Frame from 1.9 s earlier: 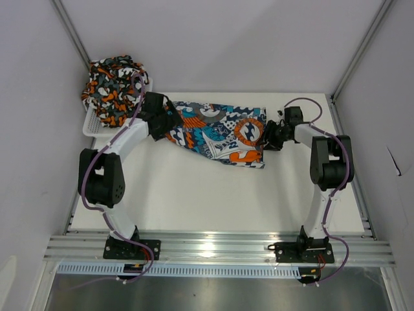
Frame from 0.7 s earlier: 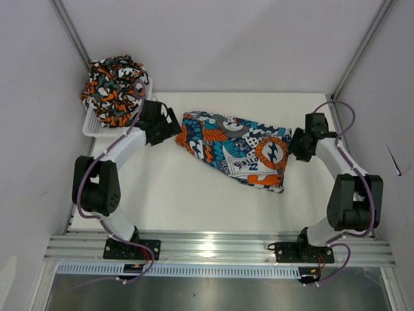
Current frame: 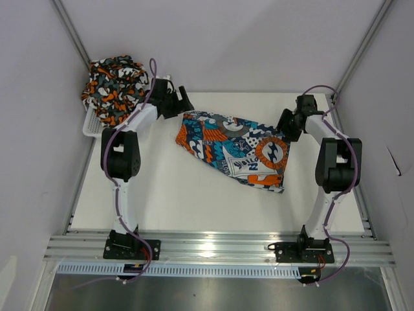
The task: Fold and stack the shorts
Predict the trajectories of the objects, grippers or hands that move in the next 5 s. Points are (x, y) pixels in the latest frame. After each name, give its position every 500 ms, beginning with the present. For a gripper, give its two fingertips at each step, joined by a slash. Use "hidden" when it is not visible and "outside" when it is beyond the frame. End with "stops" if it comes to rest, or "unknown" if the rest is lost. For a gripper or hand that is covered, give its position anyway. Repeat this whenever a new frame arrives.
robot's left gripper: (178, 115)/(193, 109) (174, 117)/(187, 111) (176, 120)/(188, 115) (177, 119)/(188, 114) (181, 116)/(186, 113) (185, 114)/(187, 112) (186, 117)/(190, 114) (186, 118)/(190, 115) (190, 118)/(190, 118) (186, 115)/(186, 115) (185, 110)/(185, 110)
robot's right gripper: (274, 134)/(284, 139) (282, 133)/(289, 137) (284, 135)/(290, 139) (284, 136)/(285, 137) (285, 137)/(285, 137) (284, 136)/(284, 136) (283, 136)/(283, 136) (283, 136)/(283, 136) (284, 138)/(284, 138) (290, 131)/(290, 131) (292, 122)/(292, 122)

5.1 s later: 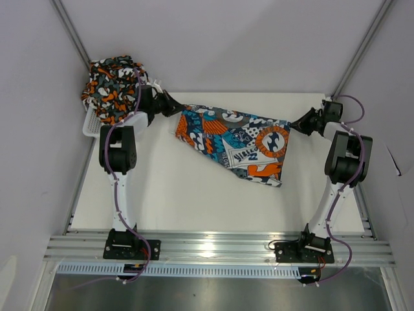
blue and orange patterned shorts: (237, 141) (236, 143) (236, 143) (236, 143) (236, 143) (240, 147) (247, 157) (251, 162) stops
robot's left gripper: (185, 108)/(185, 108) (175, 119)/(187, 110) (177, 121)/(189, 113) (179, 119)/(191, 111) (179, 124)/(193, 118) (173, 137)/(190, 131) (167, 153)/(185, 146) (175, 171)/(191, 164) (180, 167)/(194, 161) (188, 172)/(202, 165) (190, 159)/(205, 152)
robot's right gripper: (291, 125)/(291, 125) (290, 124)/(298, 132) (248, 123)/(249, 123) (219, 132)/(219, 132) (220, 140)/(221, 141) (220, 150)/(221, 150) (240, 171)/(243, 171) (217, 162)/(226, 160) (206, 174)/(209, 174) (210, 175)/(212, 175) (210, 174)/(212, 174)

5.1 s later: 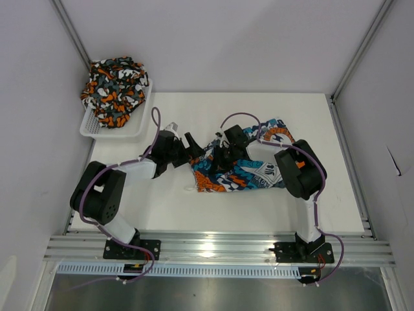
blue and orange patterned shorts: (252, 161) (252, 161) (252, 161) (251, 161) (250, 160) (248, 160) (238, 161) (225, 163) (213, 165) (204, 163) (201, 163)
robot's left gripper: (190, 159)/(205, 152) (191, 165)/(205, 158) (194, 163)/(208, 157) (195, 166)/(207, 160) (196, 169)/(204, 165) (201, 163)/(201, 163) (189, 156)/(189, 156) (172, 155)/(172, 155) (167, 142)/(167, 142) (160, 138)/(160, 138) (158, 136)/(158, 136)
robot's right gripper: (210, 174)/(212, 174) (209, 174)/(212, 174) (208, 173)/(210, 173) (206, 172)/(208, 173) (206, 172)/(207, 172) (205, 171)/(207, 171) (209, 155)/(213, 156) (213, 173)/(213, 173) (190, 186)/(190, 186) (196, 164)/(196, 164) (198, 148)/(198, 148)

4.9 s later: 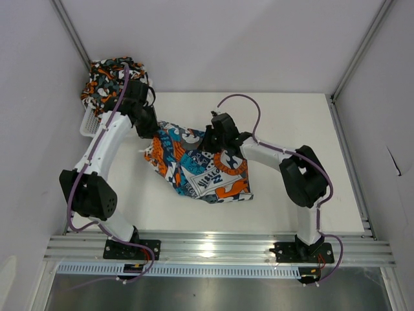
robot's left gripper: (158, 137)/(158, 137) (159, 138)/(159, 138) (161, 138)/(161, 138) (168, 135)/(168, 135) (168, 134)/(168, 134) (166, 134)/(166, 134) (166, 134)/(166, 134) (166, 135)/(166, 135) (168, 133)/(168, 133) (172, 133)/(172, 133) (172, 133)/(172, 133)
robot's right gripper: (198, 149)/(198, 149) (194, 144)/(194, 144) (187, 134)/(187, 134) (191, 142)/(191, 142) (194, 121)/(194, 121) (190, 139)/(190, 139) (194, 148)/(194, 148) (192, 144)/(192, 144) (187, 141)/(187, 141) (204, 132)/(207, 134) (210, 163)/(210, 163)

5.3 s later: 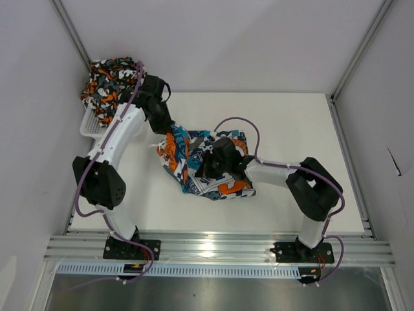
blue and orange patterned shorts: (206, 163) (206, 163) (201, 166) (197, 168) (197, 168) (199, 169) (202, 172) (205, 176) (206, 177) (209, 178) (213, 180)
robot's left gripper: (172, 133)/(172, 133) (171, 135)/(171, 135) (167, 136)/(167, 136) (164, 134)/(164, 134) (166, 135)/(166, 135) (170, 137)/(170, 137) (190, 144)/(190, 144) (198, 147)/(198, 147) (199, 149)/(199, 149) (209, 159)/(209, 159) (223, 169)/(223, 169)
robot's right gripper: (196, 175)/(196, 175) (192, 182)/(192, 182) (178, 187)/(178, 187) (176, 184)/(176, 184) (207, 163)/(209, 164) (216, 178)/(218, 178) (210, 181)/(211, 181) (213, 181)/(214, 181) (228, 170)/(230, 171) (229, 169)/(230, 169) (230, 166)/(231, 166)

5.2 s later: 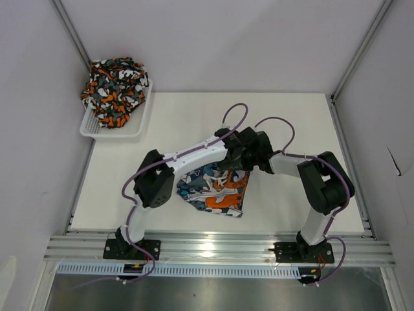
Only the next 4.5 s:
blue and orange patterned shorts: (215, 180) (216, 180) (218, 178) (219, 178) (220, 178) (220, 178) (219, 176) (221, 174) (225, 174) (228, 174)
robot's left gripper: (223, 169)/(233, 169) (220, 157)/(244, 157) (197, 177)/(220, 180) (208, 176)/(229, 180) (219, 182)/(238, 188) (226, 189)/(237, 194) (235, 198)/(243, 203) (231, 199)/(239, 204) (232, 202)/(238, 206) (232, 203)/(240, 208)
robot's right gripper: (230, 165)/(231, 165) (235, 165)/(241, 169) (243, 163)/(249, 172) (235, 169)/(243, 175) (236, 171)/(242, 173) (239, 173)/(240, 174) (238, 167)/(239, 168) (241, 163)/(242, 164) (248, 165)/(249, 166) (252, 177)/(254, 177)

